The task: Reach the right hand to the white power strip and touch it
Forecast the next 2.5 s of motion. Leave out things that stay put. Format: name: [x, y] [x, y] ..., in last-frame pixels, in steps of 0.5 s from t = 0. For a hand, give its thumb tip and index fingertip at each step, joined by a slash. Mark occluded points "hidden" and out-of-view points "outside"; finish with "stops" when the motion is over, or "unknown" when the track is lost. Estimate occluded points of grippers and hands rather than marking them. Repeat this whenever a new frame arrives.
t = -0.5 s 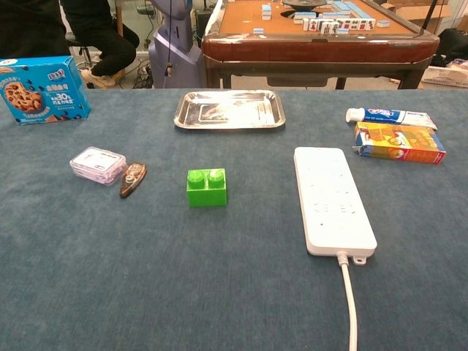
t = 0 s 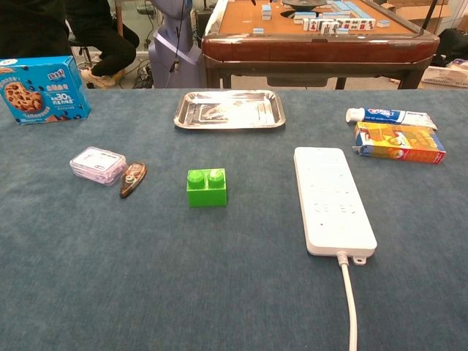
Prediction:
right robot hand: outside [464, 166]/[431, 149] [397, 181]/[368, 196] [372, 203]/[347, 218] [361, 209]/[341, 224] [360, 209]/[342, 227]

